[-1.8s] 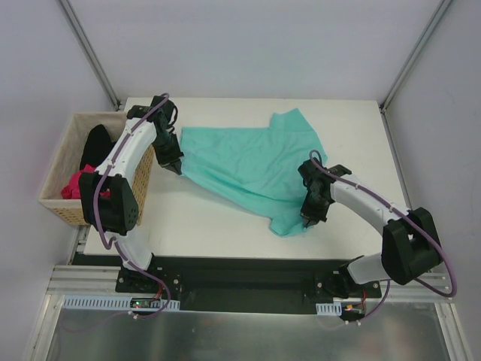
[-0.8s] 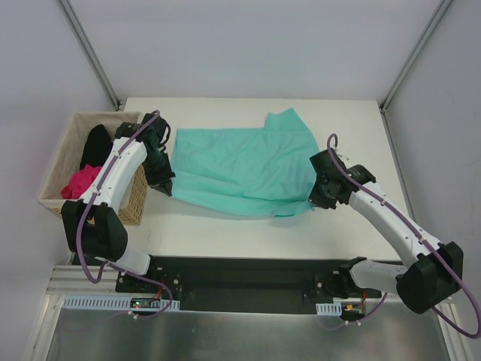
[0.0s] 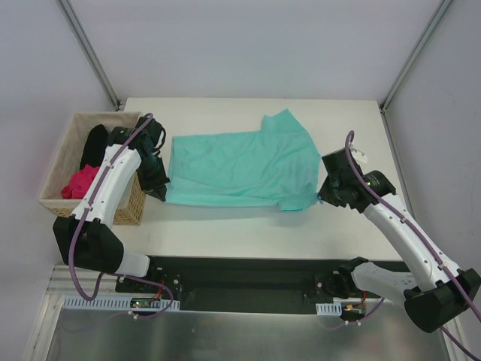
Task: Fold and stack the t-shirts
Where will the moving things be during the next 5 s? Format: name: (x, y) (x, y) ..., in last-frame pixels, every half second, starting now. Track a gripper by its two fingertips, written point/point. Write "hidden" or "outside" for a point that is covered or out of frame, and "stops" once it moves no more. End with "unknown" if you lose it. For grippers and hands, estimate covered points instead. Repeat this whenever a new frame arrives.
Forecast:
robot's left gripper: (163, 199)/(164, 199) (162, 201)/(163, 200) (162, 195)/(163, 195) (161, 193)/(161, 193) (159, 193)/(160, 193) (163, 194)/(164, 194) (170, 179)/(171, 179) stops
robot's right gripper: (323, 196)/(323, 196) (330, 192)/(330, 192) (337, 192)/(337, 192) (338, 183)/(338, 183) (334, 189)/(334, 189) (328, 187)/(328, 187) (321, 171)/(321, 171) (317, 164)/(317, 164) (311, 153)/(311, 153) (308, 150)/(308, 150) (307, 155)/(307, 155)

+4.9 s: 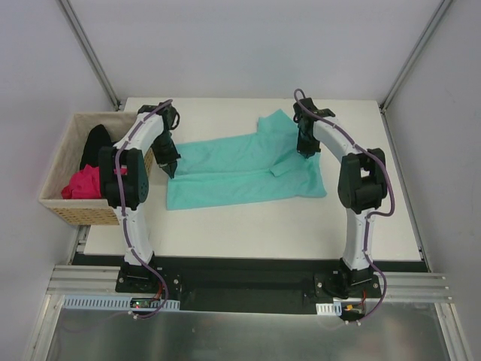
robot's left gripper: (171, 177)/(172, 177) (174, 176)/(175, 175) (174, 174)/(175, 174) (173, 157)/(175, 157) (172, 154)/(174, 153) (172, 157)/(174, 157) (172, 157)/(174, 156) (171, 156)/(173, 155) (171, 156)/(173, 155) (170, 155)/(172, 155) (174, 169)/(175, 168)
robot's right gripper: (307, 156)/(307, 156) (302, 149)/(312, 150) (305, 141)/(318, 143) (312, 147)/(312, 147) (296, 159)/(296, 159) (293, 169)/(293, 169) (288, 167)/(288, 167) (286, 155)/(286, 155) (283, 146)/(283, 146) (297, 155)/(300, 156) (302, 171)/(302, 171)

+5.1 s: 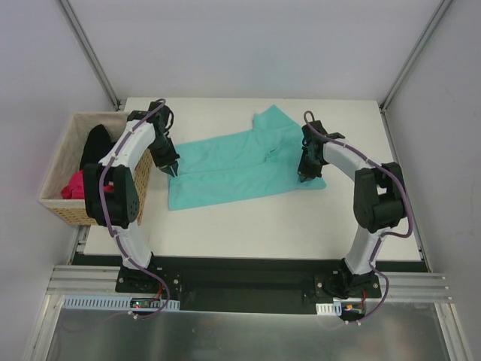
robot's left gripper: (175, 175)/(176, 174) (182, 187)/(183, 187) (180, 206)/(182, 205) (181, 208)/(182, 208) (180, 209)/(182, 208) (179, 212)/(180, 211) (179, 213)/(180, 212) (178, 213)/(179, 212) (179, 197)/(180, 197) (177, 193)/(178, 193) (171, 168)/(173, 168)
robot's right gripper: (302, 180)/(302, 180) (303, 182)/(303, 182) (304, 184)/(304, 184) (306, 185)/(306, 185) (318, 188)/(318, 188) (325, 187)/(326, 187) (332, 183)/(333, 183) (334, 175)/(334, 175) (316, 164)/(323, 166) (314, 165)/(315, 165) (307, 168)/(307, 168)

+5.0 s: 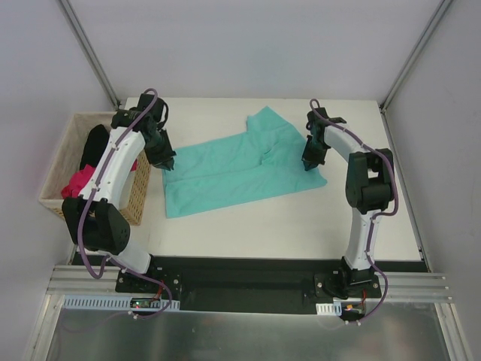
teal t-shirt: (247, 165) (251, 168) (256, 174) (256, 179) (257, 185) (257, 187) (258, 187) (259, 188) (262, 192) stops
robot's left gripper: (170, 168)/(172, 167) (167, 169)/(169, 168) (166, 169)/(168, 169) (166, 171)/(168, 171) (169, 173)/(171, 172) (173, 185)/(174, 185) (178, 192)/(178, 191) (182, 201)/(183, 200) (184, 218)/(185, 218) (183, 210)/(185, 210) (183, 188)/(184, 187)
robot's right gripper: (307, 169)/(307, 169) (312, 182)/(312, 182) (320, 199)/(320, 199) (321, 213)/(321, 213) (311, 200)/(317, 202) (310, 161)/(316, 162) (311, 154)/(314, 154) (315, 152)/(318, 153) (314, 152)/(317, 153) (312, 155)/(321, 157) (301, 152)/(313, 153)

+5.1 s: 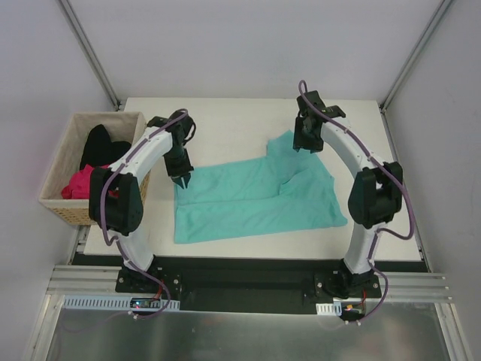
robot's left gripper: (184, 187)/(186, 186) (183, 172)/(185, 171) (184, 167)/(185, 166) (184, 168)/(185, 167) (184, 168)/(185, 168) (181, 173)/(182, 173) (179, 174)/(180, 174) (177, 175)/(179, 175) stops
robot's right gripper: (299, 150)/(311, 151) (302, 141)/(313, 143) (304, 141)/(314, 144) (306, 136)/(315, 139) (300, 137)/(308, 140) (295, 138)/(302, 141) (293, 135)/(300, 140) (291, 132)/(298, 137) (292, 129)/(299, 134) (291, 128)/(297, 133) (289, 132)/(295, 137)

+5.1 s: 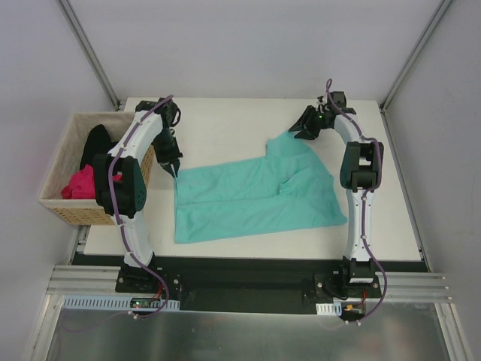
robot's right gripper: (290, 131)/(296, 136) (294, 128)/(299, 133) (290, 131)/(294, 136) (290, 136)/(290, 136) (290, 139)/(291, 139) (296, 142)/(296, 142) stops

